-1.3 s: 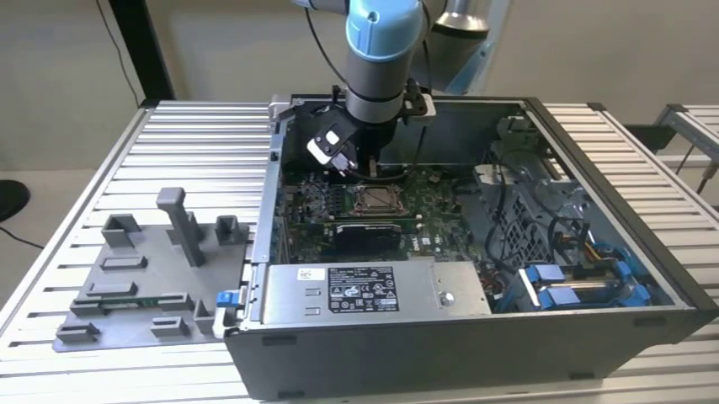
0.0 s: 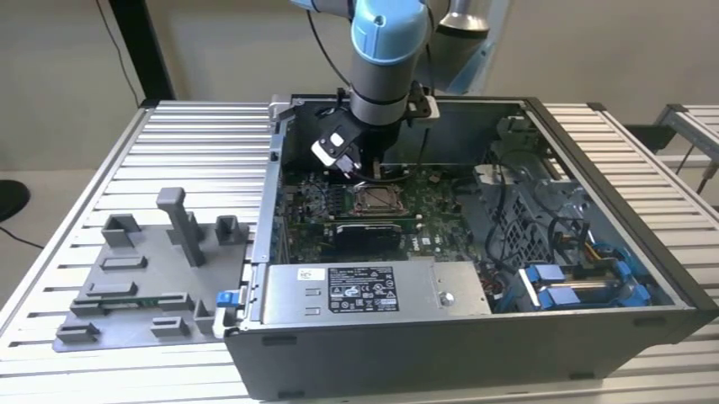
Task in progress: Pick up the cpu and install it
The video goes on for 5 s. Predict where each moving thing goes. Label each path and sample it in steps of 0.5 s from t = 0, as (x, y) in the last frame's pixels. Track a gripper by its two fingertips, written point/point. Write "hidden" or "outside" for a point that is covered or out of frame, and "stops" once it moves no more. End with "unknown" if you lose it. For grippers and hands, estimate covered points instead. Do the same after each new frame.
gripper: (365, 178)/(365, 178) (367, 178)/(367, 178) (369, 179)/(369, 179) (371, 179)/(371, 179) (372, 179)/(372, 179) (374, 180)/(374, 180) (376, 180)/(376, 180) stops

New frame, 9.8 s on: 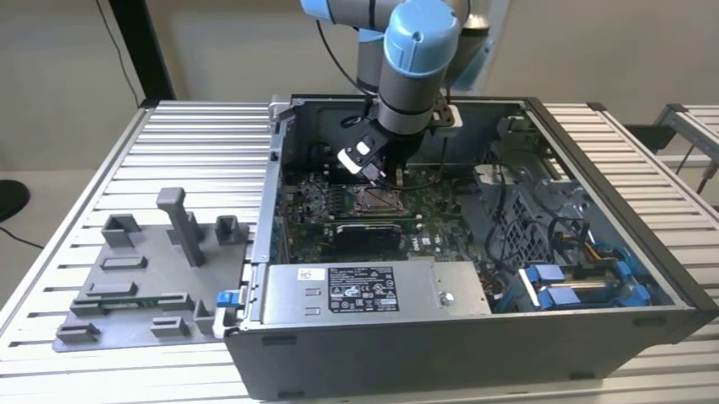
gripper: (384, 184)/(384, 184) (385, 184)/(385, 184) (384, 183)/(384, 183) (384, 181)/(384, 181) (385, 177)/(385, 177) (386, 169)/(386, 169) (381, 168)/(381, 168) (371, 166)/(371, 166) (361, 166)/(361, 166) (360, 169)/(360, 169) (356, 173)/(356, 173)

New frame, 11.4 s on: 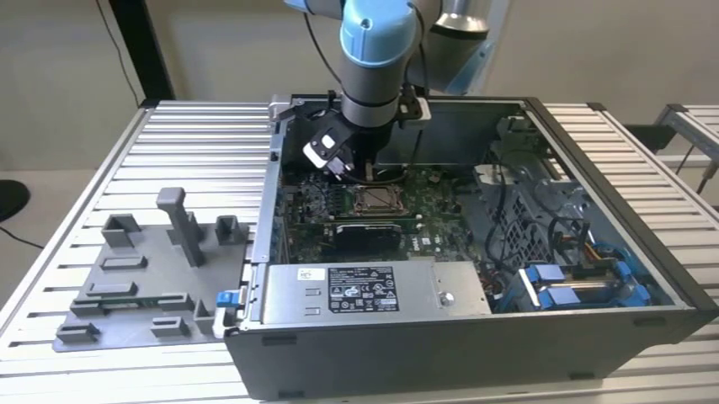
gripper: (359, 179)/(359, 179) (361, 180)/(361, 180) (362, 180)/(362, 180) (364, 180)/(364, 180) (366, 181)/(366, 181) (368, 181)/(368, 181) (369, 182)/(369, 182) stops

